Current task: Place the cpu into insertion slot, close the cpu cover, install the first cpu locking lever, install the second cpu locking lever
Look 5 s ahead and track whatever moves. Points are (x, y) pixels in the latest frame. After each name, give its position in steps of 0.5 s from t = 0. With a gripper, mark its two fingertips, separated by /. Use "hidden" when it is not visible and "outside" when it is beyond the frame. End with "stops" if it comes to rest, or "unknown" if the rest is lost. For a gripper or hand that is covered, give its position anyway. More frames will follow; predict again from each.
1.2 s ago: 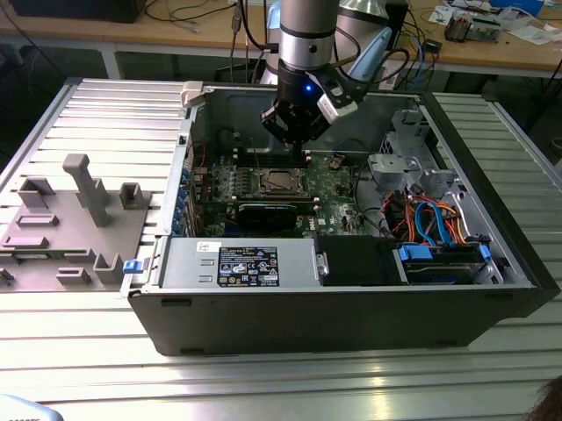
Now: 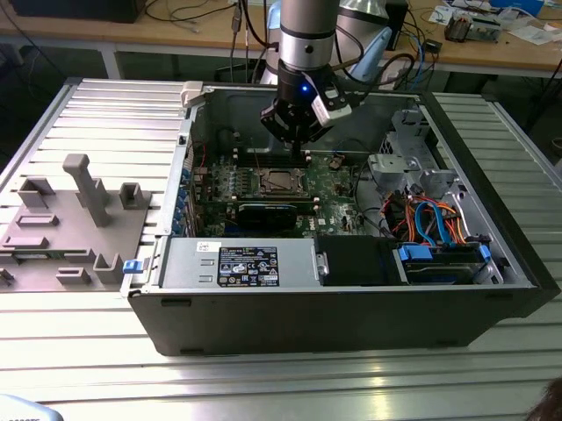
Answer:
gripper: (295, 157)/(294, 157) (294, 157)/(294, 157) (288, 156)/(288, 156) (280, 156)/(280, 156) (270, 155)/(269, 155) (260, 154)/(260, 154) (233, 153)/(232, 153) stops

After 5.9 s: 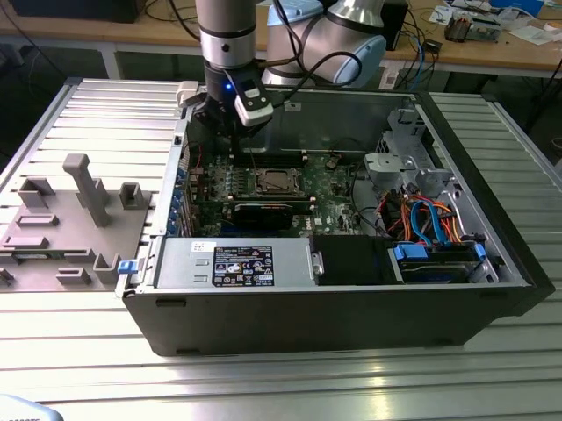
metal cpu locking lever: (252, 154) (253, 154) (253, 154) (254, 154) (255, 153) (257, 153) (266, 157) (272, 159) stops
gripper: (237, 152)/(237, 152) (238, 148)/(237, 148) (241, 147)/(241, 147) (246, 147)/(246, 147) (249, 147)/(248, 147) (253, 147)/(253, 147) (257, 147)/(257, 147) (261, 147)/(260, 147) (264, 147)/(264, 147) stops

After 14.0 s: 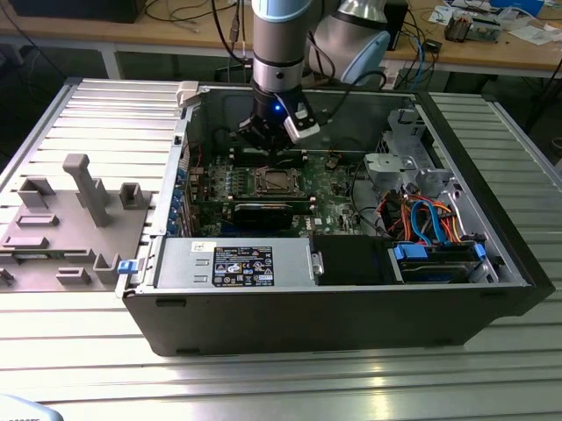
gripper: (272, 162)/(271, 162) (274, 163)/(273, 163) (276, 163)/(276, 163) (279, 163)/(279, 163) (281, 164)/(281, 164) stops

